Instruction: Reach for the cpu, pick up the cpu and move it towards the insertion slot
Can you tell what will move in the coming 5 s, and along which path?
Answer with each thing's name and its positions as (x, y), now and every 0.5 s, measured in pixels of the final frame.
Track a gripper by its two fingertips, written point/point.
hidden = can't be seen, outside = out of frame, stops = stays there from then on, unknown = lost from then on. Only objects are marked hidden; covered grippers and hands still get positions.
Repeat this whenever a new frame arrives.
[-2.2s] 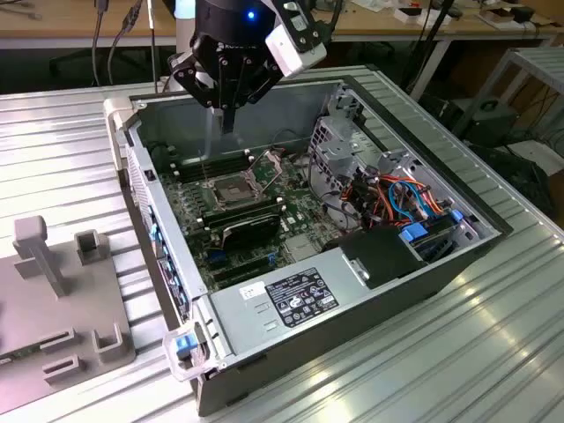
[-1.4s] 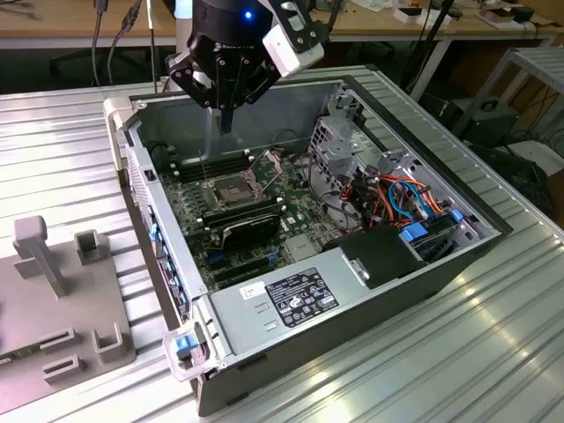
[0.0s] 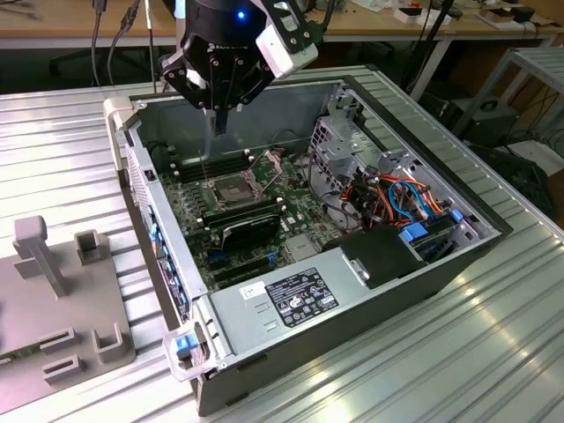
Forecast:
gripper: (220, 136)/(220, 136) (219, 136)/(218, 136) (217, 136)/(217, 137) (216, 137)/(215, 137) (214, 137)/(214, 137) (213, 137)/(212, 137) (212, 137)/(211, 137) (210, 138)/(210, 138) stops

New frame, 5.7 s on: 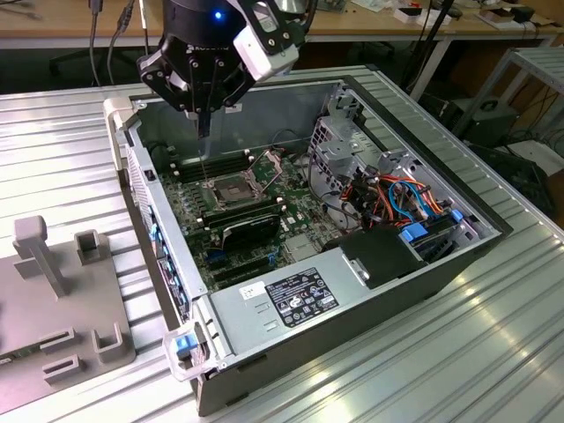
gripper: (204, 139)/(203, 139) (201, 139)/(201, 139) (198, 140)/(197, 140) (194, 140)/(194, 140) (192, 141)/(192, 141) (190, 141)/(190, 141) (189, 141)/(188, 141) (183, 142)/(183, 142) (180, 143)/(180, 143) (177, 143)/(177, 143) (174, 144)/(174, 144)

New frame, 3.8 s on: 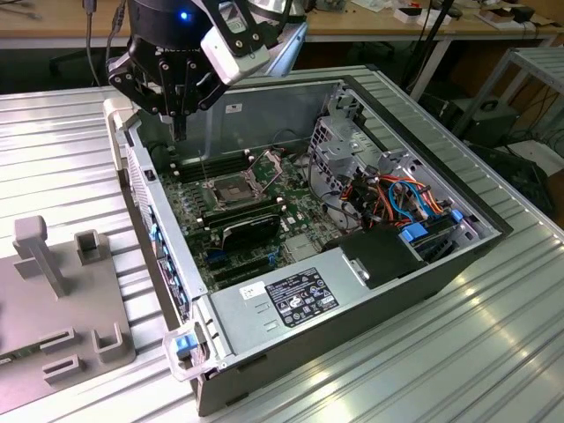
gripper: (181, 143)/(181, 143) (179, 143)/(178, 143) (176, 144)/(175, 144) (173, 144)/(172, 144) (167, 145)/(166, 145) (163, 146)/(162, 146) (158, 146)/(158, 146) (152, 147)/(152, 147) (149, 148)/(149, 148) (145, 149)/(144, 149) (140, 149)/(139, 149)

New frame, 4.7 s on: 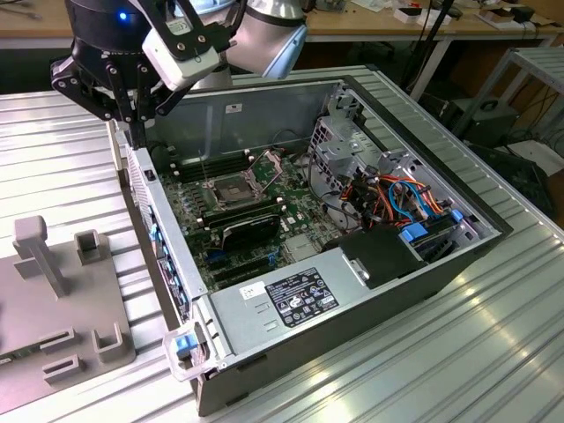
gripper: (142, 149)/(142, 149) (139, 150)/(138, 150) (135, 150)/(134, 150) (129, 151)/(129, 151) (125, 152)/(125, 152) (121, 153)/(120, 153) (116, 153)/(115, 153) (110, 154)/(110, 154) (106, 155)/(105, 155) (102, 156)/(101, 156) (96, 157)/(96, 157)

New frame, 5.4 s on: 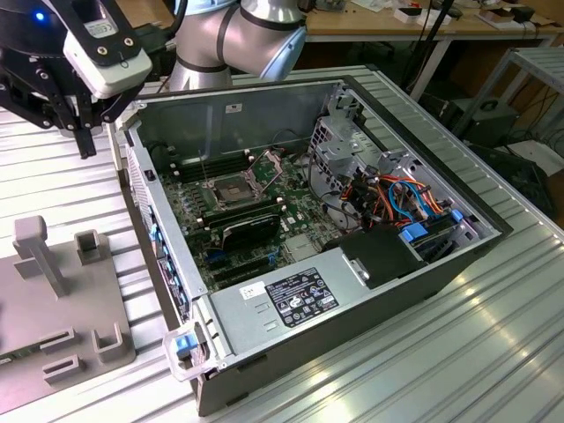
gripper: (93, 157)/(92, 157) (89, 158)/(88, 158) (83, 159)/(83, 159) (78, 160)/(77, 160) (72, 161)/(72, 161) (71, 161)/(70, 161) (70, 161)/(69, 161) (65, 162)/(65, 162) (61, 163)/(60, 163) (57, 163)/(57, 163) (54, 164)/(53, 164)

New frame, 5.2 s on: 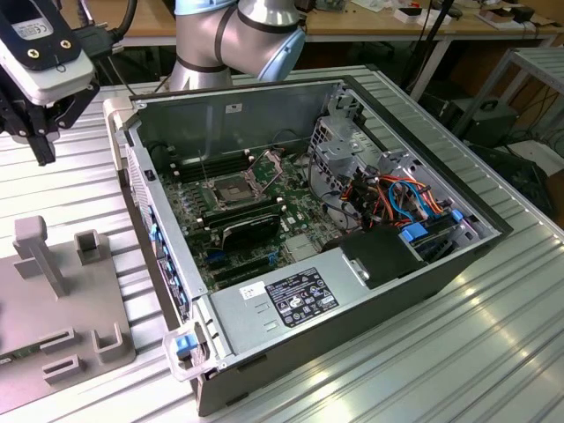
gripper: (52, 164)/(52, 164) (49, 164)/(49, 165) (49, 165)/(48, 165) (47, 165)/(46, 165) (43, 166)/(42, 166) (39, 166)/(39, 166) (35, 167)/(35, 167) (32, 167)/(31, 167) (28, 168)/(27, 168) (24, 169)/(23, 169) (20, 169)/(19, 169)

